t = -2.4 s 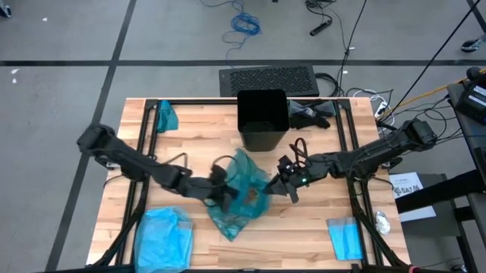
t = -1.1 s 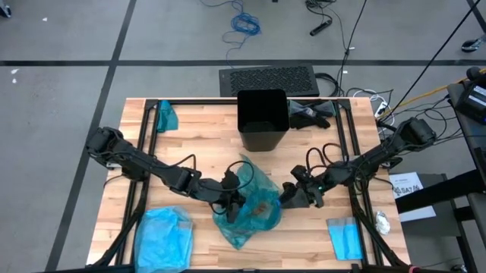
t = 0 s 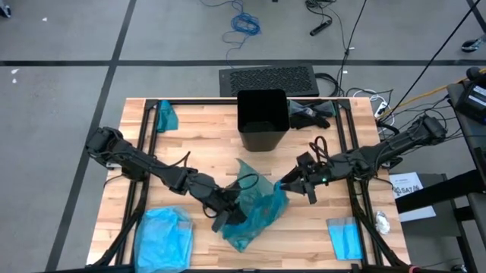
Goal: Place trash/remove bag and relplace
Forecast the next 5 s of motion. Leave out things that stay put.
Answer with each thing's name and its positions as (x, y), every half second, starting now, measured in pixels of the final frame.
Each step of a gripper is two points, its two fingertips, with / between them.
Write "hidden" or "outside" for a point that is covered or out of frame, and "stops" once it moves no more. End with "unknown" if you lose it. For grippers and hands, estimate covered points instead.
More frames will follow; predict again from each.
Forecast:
robot's left gripper: (251, 226)/(251, 226) (255, 202)/(255, 202) (257, 205)/(257, 205) (257, 215)/(257, 215) (275, 234)/(275, 234) (264, 217)/(264, 217) (256, 216)/(256, 216) (263, 214)/(263, 214) (269, 219)/(269, 219) (256, 206)/(256, 206) (271, 219)/(271, 219)
robot's right gripper: (280, 187)/(279, 183) (286, 182)/(286, 178) (280, 187)/(281, 181) (270, 218)/(270, 212) (261, 213)/(263, 208) (275, 211)/(276, 207) (278, 223)/(278, 218) (262, 214)/(263, 210) (255, 200)/(255, 198) (257, 205)/(257, 204) (254, 191)/(254, 190)

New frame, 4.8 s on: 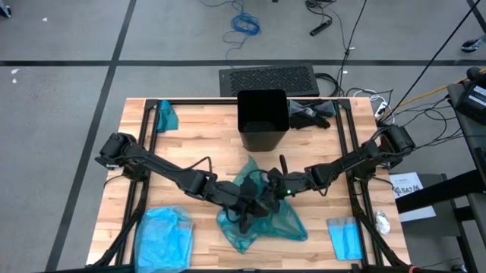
robot's left gripper: (268, 215)/(268, 215) (255, 201)/(255, 201) (254, 206)/(254, 206) (270, 217)/(270, 217) (276, 207)/(276, 207) (275, 190)/(275, 190) (269, 186)/(269, 186) (266, 183)/(266, 183) (249, 185)/(249, 185) (259, 179)/(259, 179) (263, 173)/(262, 178)
robot's right gripper: (255, 197)/(256, 196) (254, 192)/(254, 191) (254, 196)/(255, 195) (252, 191)/(252, 189) (259, 194)/(260, 193) (275, 196)/(275, 195) (273, 189)/(273, 188) (268, 189)/(268, 189) (280, 181)/(280, 181) (285, 178)/(286, 177) (285, 178)/(288, 175)

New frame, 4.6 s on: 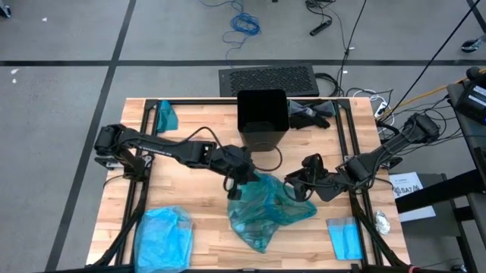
teal drawstring trash bag: (265, 208) (265, 208) (265, 208) (265, 208) (265, 208) (265, 208) (262, 206) (260, 204) (255, 202) (251, 200) (250, 200)
robot's left gripper: (259, 180)/(259, 180) (263, 175)/(262, 179) (266, 178)/(265, 183) (266, 176)/(265, 181) (270, 173)/(270, 176) (264, 176)/(264, 177) (245, 176)/(245, 176) (233, 179)/(233, 179) (214, 168)/(214, 168) (209, 169)/(209, 169) (207, 173)/(207, 173)
robot's right gripper: (285, 178)/(287, 176) (285, 178)/(288, 176) (285, 177)/(288, 174) (285, 177)/(287, 174) (284, 177)/(287, 174) (287, 178)/(290, 176) (292, 188)/(293, 186) (309, 193)/(309, 192) (313, 184)/(313, 184) (308, 185)/(307, 186) (301, 191)/(301, 192)

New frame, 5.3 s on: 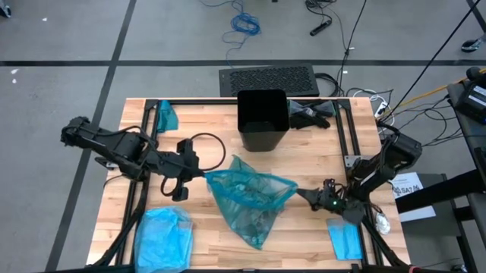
teal drawstring trash bag: (249, 199) (245, 199) (241, 197) (244, 187) (245, 179) (239, 183) (232, 187) (212, 188) (192, 189) (200, 188) (206, 190)
robot's left gripper: (204, 175)/(204, 175) (201, 176)/(201, 176) (203, 169)/(203, 169) (203, 159)/(203, 159) (203, 159)/(203, 159) (211, 162)/(211, 162) (217, 163)/(217, 163) (172, 140)/(172, 140) (222, 191)/(222, 191) (237, 206)/(237, 206) (249, 194)/(249, 194)
robot's right gripper: (297, 189)/(297, 191) (282, 181)/(281, 181) (262, 170)/(262, 170) (252, 157)/(252, 157) (244, 146)/(244, 146) (233, 152)/(233, 152) (219, 157)/(219, 157) (191, 151)/(191, 151) (204, 181)/(204, 181) (229, 185)/(229, 185) (259, 192)/(250, 189)

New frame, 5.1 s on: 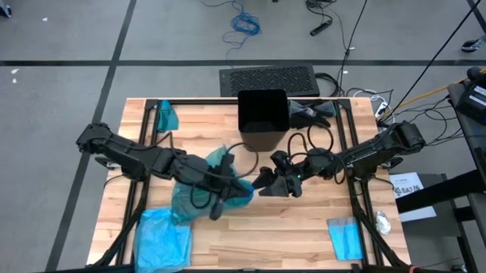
teal drawstring trash bag: (207, 190) (209, 190) (210, 191) (212, 192) (219, 193) (229, 200) (233, 206) (228, 193) (217, 160) (213, 147) (213, 145)
robot's left gripper: (251, 193)/(251, 193) (258, 189)/(258, 189) (259, 183)/(259, 183) (249, 175)/(249, 175) (221, 174)/(221, 174) (241, 207)/(241, 207) (236, 217)/(236, 217) (203, 198)/(203, 198) (190, 207)/(190, 207) (183, 196)/(183, 196) (182, 189)/(182, 189)
robot's right gripper: (258, 193)/(249, 189) (257, 197)/(250, 193) (249, 187)/(248, 187) (248, 184)/(248, 184) (254, 187)/(254, 187) (256, 185)/(256, 185) (257, 188)/(257, 188) (238, 164)/(238, 164) (197, 115)/(197, 115) (197, 74)/(197, 74) (191, 172)/(191, 172)

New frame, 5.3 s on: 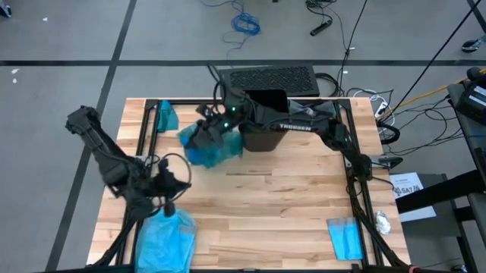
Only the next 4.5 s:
teal drawstring trash bag: (213, 145) (215, 138) (210, 131) (196, 125) (187, 121) stops
robot's left gripper: (191, 186)/(191, 186) (209, 144)/(209, 144) (218, 133)/(218, 133) (199, 135)/(199, 135) (190, 134)/(190, 134) (185, 111)/(185, 111) (192, 123)/(192, 123) (178, 121)/(178, 121) (179, 154)/(179, 154) (208, 206)/(208, 206)
robot's right gripper: (185, 148)/(185, 148) (187, 129)/(187, 129) (191, 121)/(191, 121) (207, 97)/(207, 97) (224, 112)/(228, 107) (218, 106)/(223, 101) (214, 118)/(218, 112) (220, 132)/(223, 122) (227, 174)/(230, 163) (243, 206)/(244, 198)

